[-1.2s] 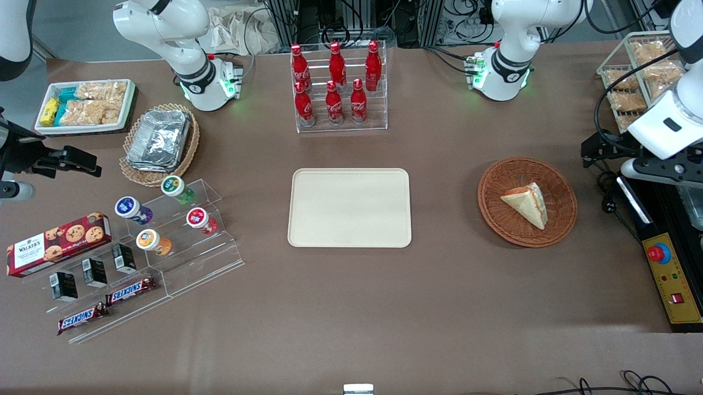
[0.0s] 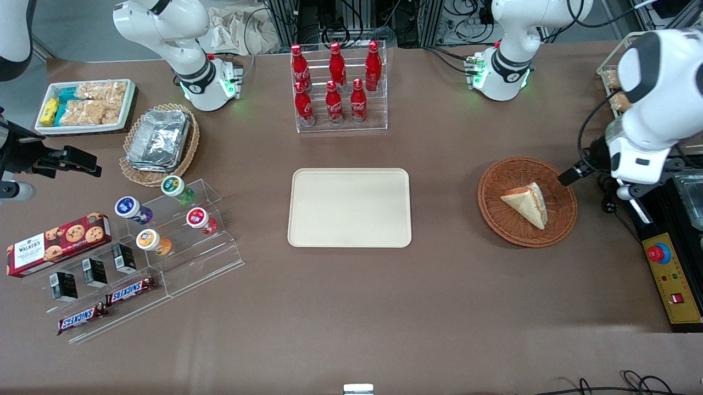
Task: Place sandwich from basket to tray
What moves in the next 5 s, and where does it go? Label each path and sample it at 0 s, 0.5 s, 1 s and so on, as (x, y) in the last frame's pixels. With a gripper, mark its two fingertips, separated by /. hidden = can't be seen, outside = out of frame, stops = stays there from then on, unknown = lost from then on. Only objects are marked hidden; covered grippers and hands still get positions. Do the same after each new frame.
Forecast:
triangular sandwich: (528, 203) (528, 203) (528, 203) (529, 203) (531, 202) (541, 198) (541, 188) (500, 182) (436, 195) (406, 207) (396, 212)
gripper: (562, 183)/(591, 164) (540, 188)/(562, 168) (528, 195)/(548, 176) (520, 201)/(540, 183) (523, 200)/(532, 192) (535, 193)/(541, 189) (545, 172)/(554, 169) (497, 160)/(507, 159) (430, 176)/(439, 175) (396, 192)/(404, 192) (393, 200)/(400, 200)

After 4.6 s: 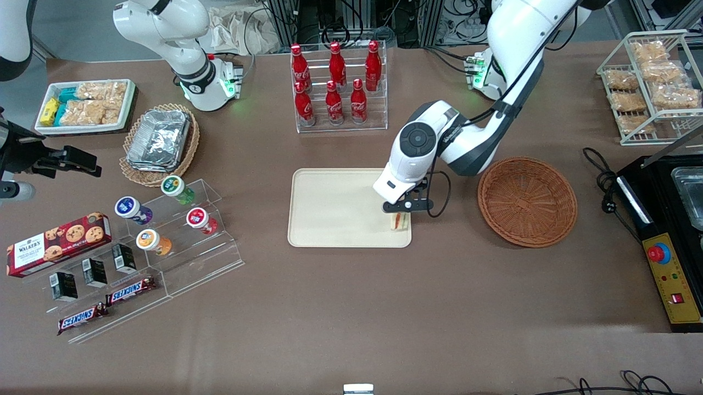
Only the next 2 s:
gripper: (395, 194)/(402, 194) (390, 201)/(402, 201) (380, 205)/(408, 201) (407, 202)/(439, 192) (491, 180)/(528, 169)

